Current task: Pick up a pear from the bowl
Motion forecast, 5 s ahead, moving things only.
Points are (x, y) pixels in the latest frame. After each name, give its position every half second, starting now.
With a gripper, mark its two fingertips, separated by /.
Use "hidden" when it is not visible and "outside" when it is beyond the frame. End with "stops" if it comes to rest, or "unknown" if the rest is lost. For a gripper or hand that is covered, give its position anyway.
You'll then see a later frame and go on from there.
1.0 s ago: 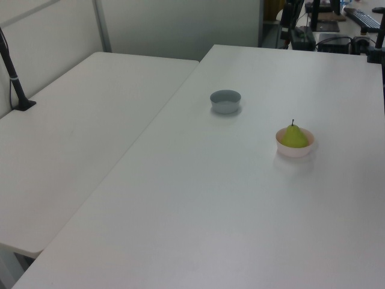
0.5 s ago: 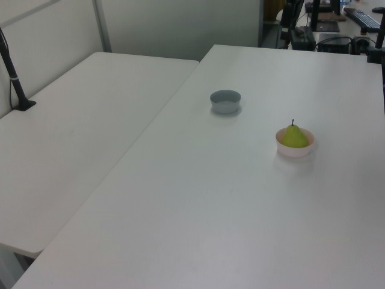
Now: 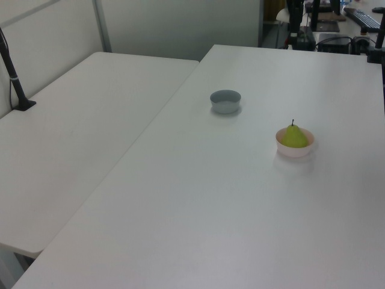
green pear: (295, 138) (295, 138) (295, 138) (295, 138) (295, 138) (296, 130) (296, 95) (299, 59) (295, 50) (280, 65) (280, 80)
gripper: (294, 34)/(292, 45) (295, 55)/(304, 65) (294, 91)/(302, 104) (292, 118)/(297, 132) (292, 132)/(295, 139) (295, 124)/(297, 131) (294, 87)/(296, 93) (301, 46)/(302, 51) (296, 37)/(296, 42) (280, 59)/(279, 64) (280, 74)/(279, 79)

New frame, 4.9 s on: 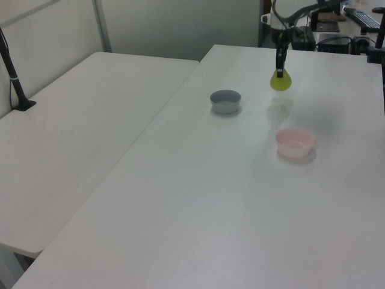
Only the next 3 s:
green pear: (280, 79) (278, 88) stops
gripper: (282, 72)/(280, 77) (278, 82)/(277, 87) (278, 67)/(276, 76) (290, 31)/(285, 40) (307, 20)/(299, 28) (299, 25)/(293, 34) (291, 30)/(284, 39)

